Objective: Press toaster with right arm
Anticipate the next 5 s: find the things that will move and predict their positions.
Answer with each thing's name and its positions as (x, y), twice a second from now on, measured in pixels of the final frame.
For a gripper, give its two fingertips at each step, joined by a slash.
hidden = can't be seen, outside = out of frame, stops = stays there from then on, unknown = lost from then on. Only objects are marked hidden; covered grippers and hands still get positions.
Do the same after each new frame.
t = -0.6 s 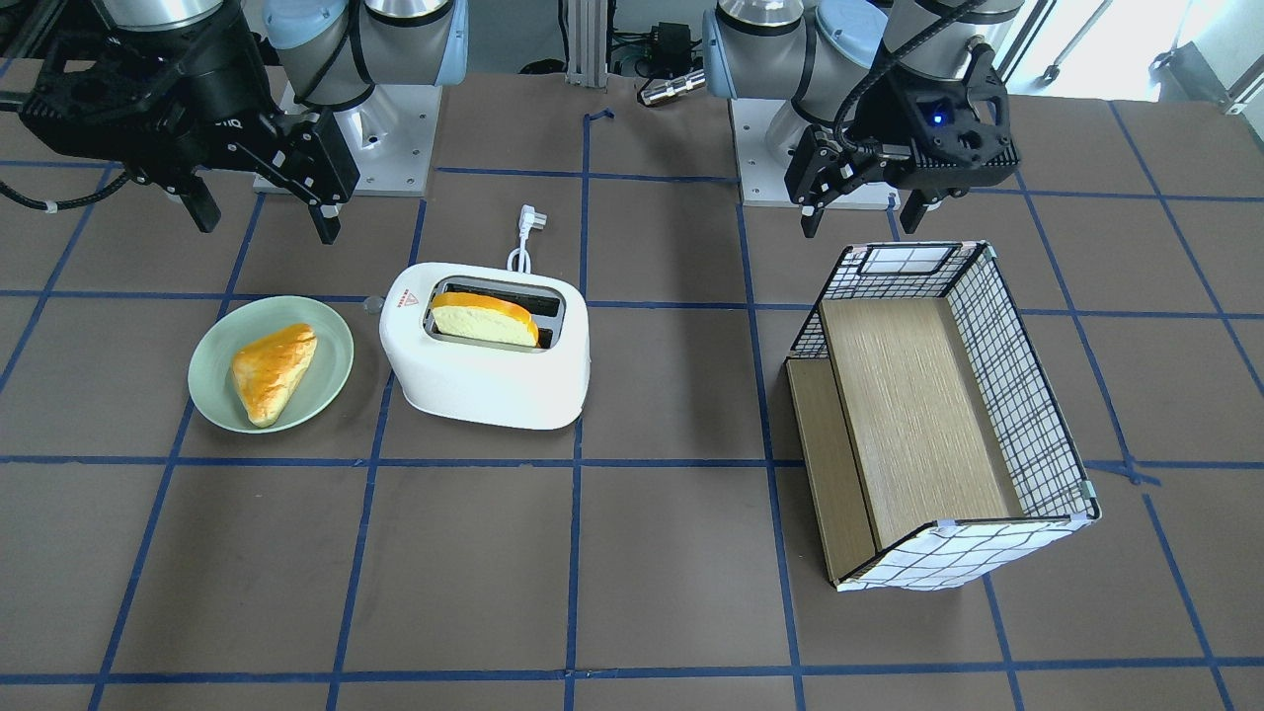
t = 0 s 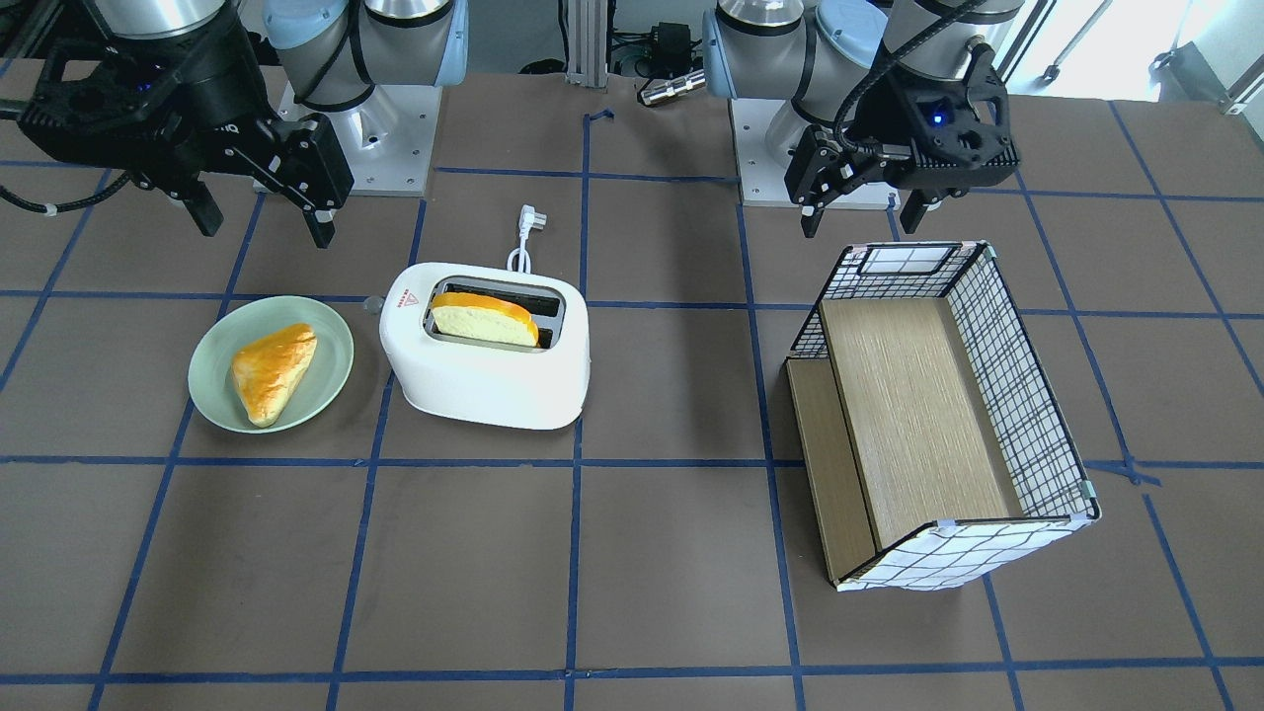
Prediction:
robot's right gripper: (326, 246)/(222, 233) (308, 235)/(280, 231) (317, 239)/(316, 239) (339, 269)/(339, 269) (355, 303)/(355, 303) (361, 309)/(360, 309) (362, 312)/(362, 312) (370, 313)/(370, 313) (366, 314)/(366, 314) (381, 314)/(380, 314) (378, 316)/(377, 316)

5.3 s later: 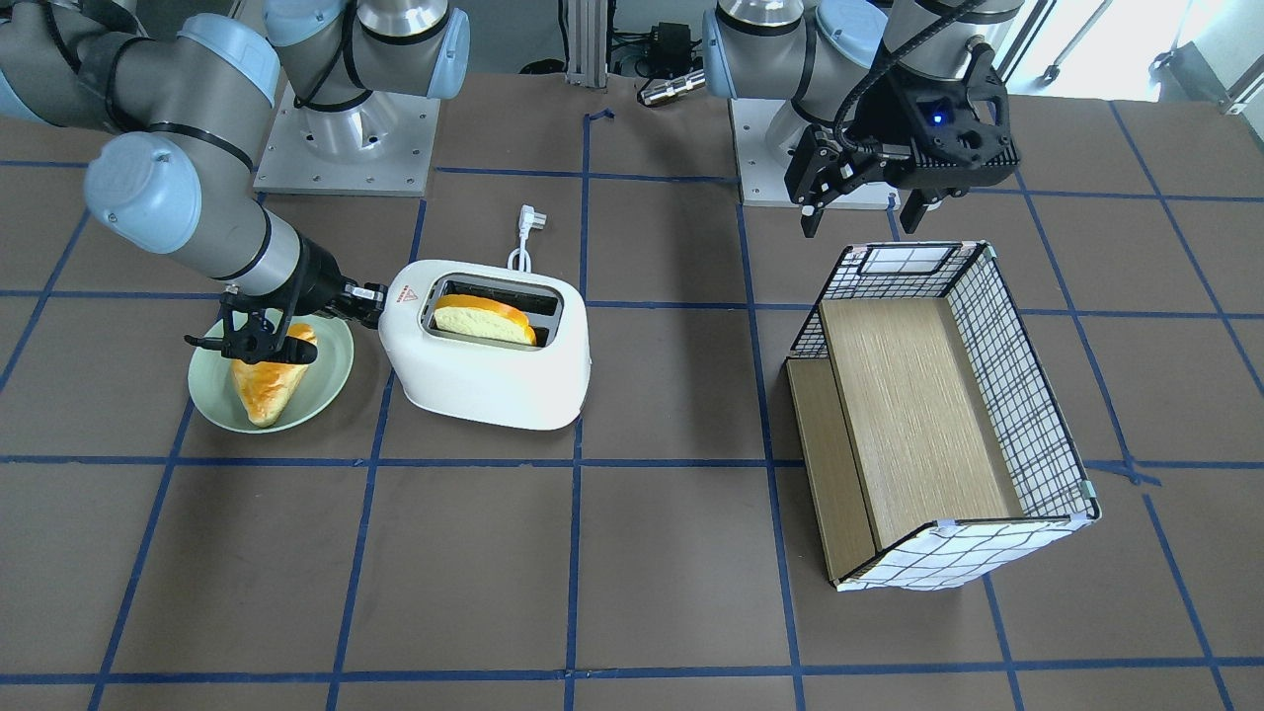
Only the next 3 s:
robot's right gripper: (375, 320)/(375, 320) (377, 325)/(377, 325) (375, 327)/(375, 327) (334, 325)/(331, 325) (268, 279)/(194, 266) (320, 241)/(216, 221) (342, 240)/(237, 221)

